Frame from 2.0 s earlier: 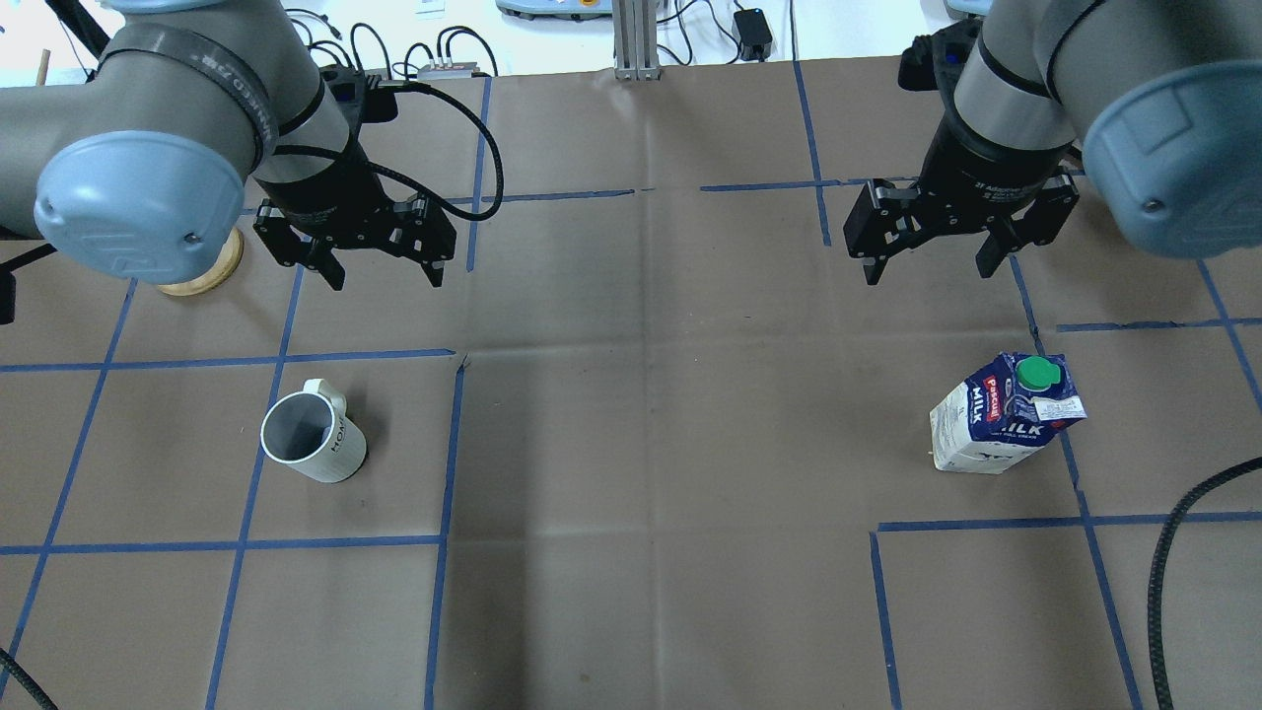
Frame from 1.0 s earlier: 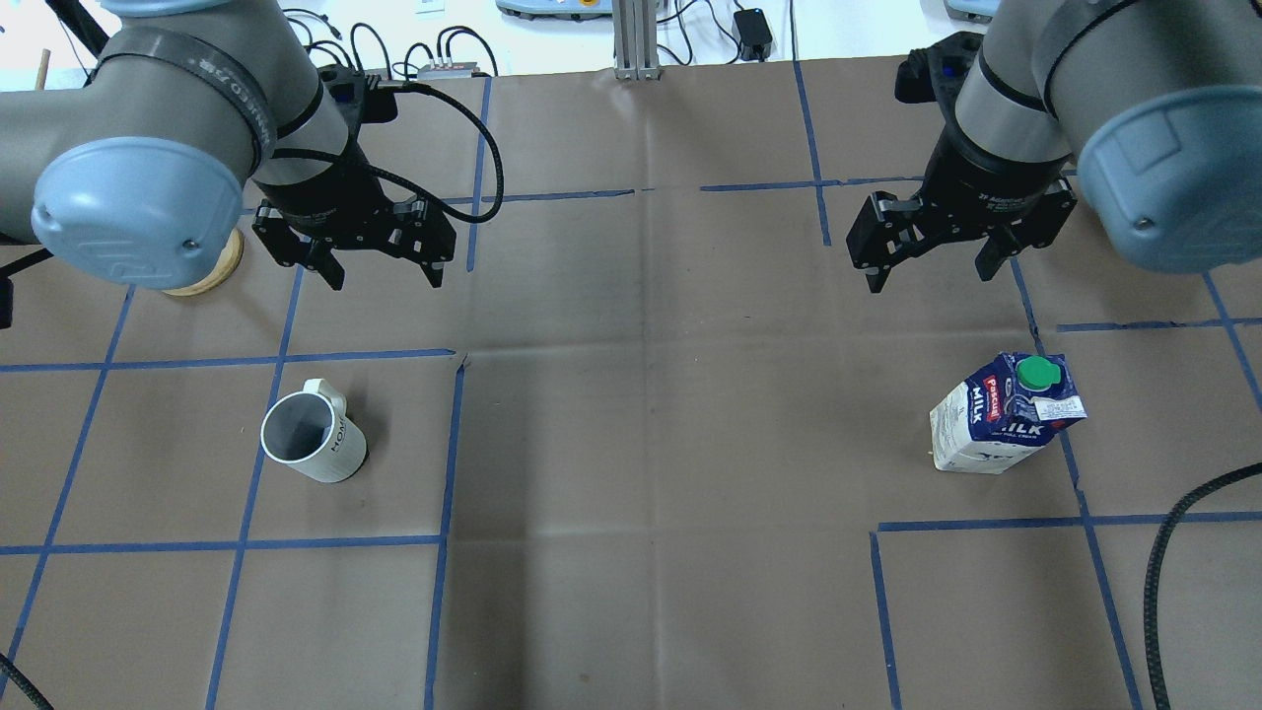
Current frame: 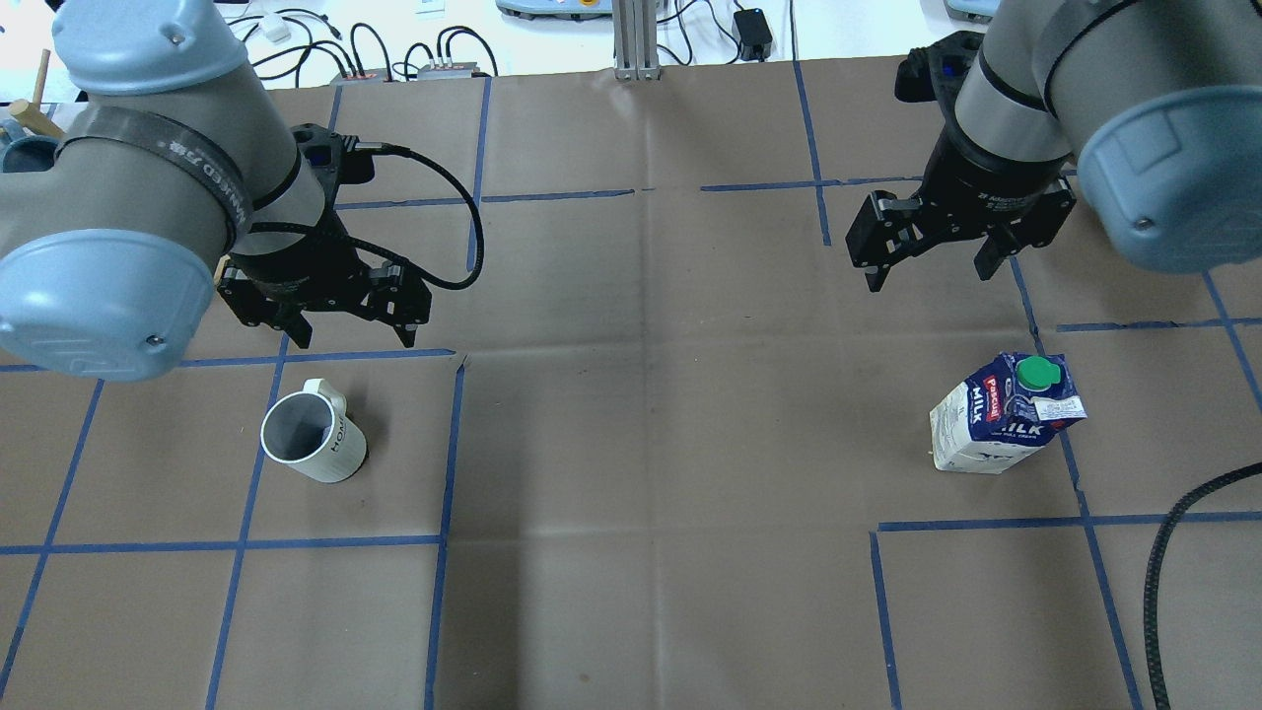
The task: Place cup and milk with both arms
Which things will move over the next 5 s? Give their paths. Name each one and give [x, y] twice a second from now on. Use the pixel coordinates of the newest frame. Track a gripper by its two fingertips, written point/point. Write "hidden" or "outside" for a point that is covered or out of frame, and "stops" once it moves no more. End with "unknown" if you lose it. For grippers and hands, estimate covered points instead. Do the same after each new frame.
white mug: [313, 434] [313, 434] [313, 434] [313, 434] [313, 434] [313, 434] [321, 408] [331, 369] [462, 268] [550, 219] [587, 216]
robot's left gripper: [310, 339]/[404, 338] [270, 343]/[357, 350] [212, 394]/[291, 403] [220, 420]/[294, 426] [233, 422]/[300, 425] [252, 432]/[297, 434] [276, 429]/[279, 429] [316, 348]/[319, 348] [436, 251]/[439, 251] [523, 206]/[526, 206] [558, 207]/[560, 207]

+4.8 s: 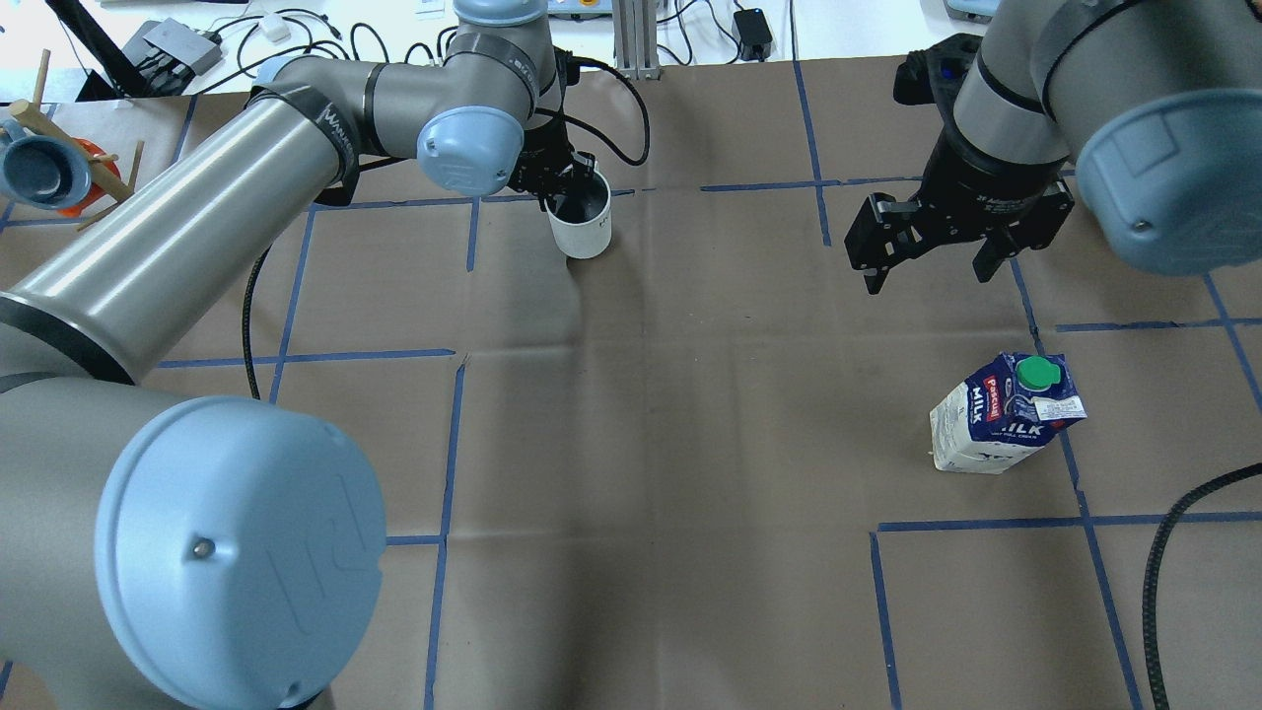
white mug: [580, 213] [596, 220] [603, 222] stops
milk carton with green cap: [1002, 414] [1002, 414] [1002, 414] [1002, 414] [1002, 414] [1002, 414] [1002, 414] [1002, 414] [1012, 386] [1027, 346] [1041, 305]
robot's left gripper: [546, 204]/[549, 204] [565, 215]/[567, 215] [568, 219]/[571, 218] [573, 221]/[578, 221] [550, 216]/[592, 213] [453, 199]/[537, 202] [331, 300]/[431, 300] [329, 332]/[426, 329] [317, 334]/[419, 330] [325, 344]/[429, 338] [305, 346]/[412, 342]
robot's right gripper: [875, 283]/[976, 273] [877, 283]/[977, 273] [888, 285]/[989, 273] [966, 315]/[1068, 305] [1012, 327]/[1111, 315] [1006, 330]/[1104, 324] [991, 353]/[1084, 350] [979, 385]/[1068, 384] [978, 393]/[1063, 392] [994, 391]/[1044, 390] [1030, 310]/[1083, 309]

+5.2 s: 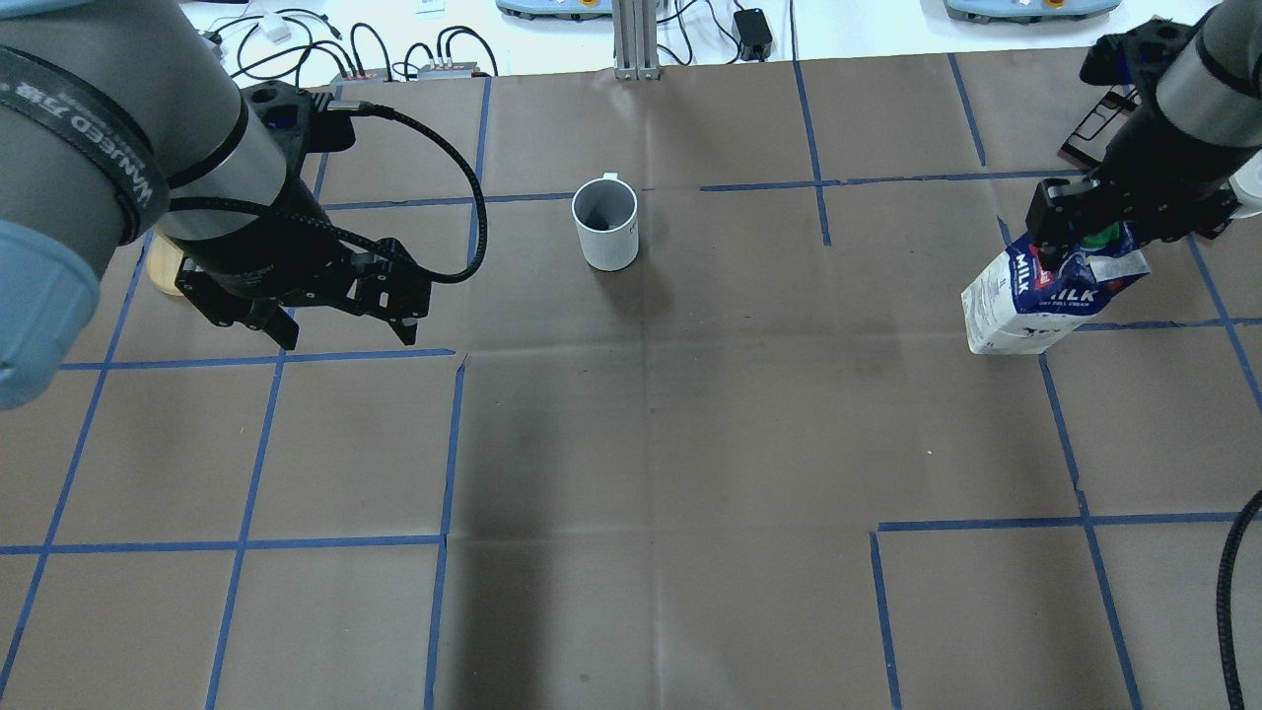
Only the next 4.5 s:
milk carton with green cap: [1047, 290] [939, 192] [799, 159] [697, 181] [680, 199] stops
robot's right gripper: [1044, 265]/[1098, 263] [975, 151]/[1028, 146] [755, 110]/[802, 104] [675, 155]/[717, 150] [665, 172]/[705, 170] [662, 172]/[703, 171] [652, 150]/[726, 151] [698, 126]/[779, 121] [800, 164]/[895, 159] [871, 215]/[976, 215]

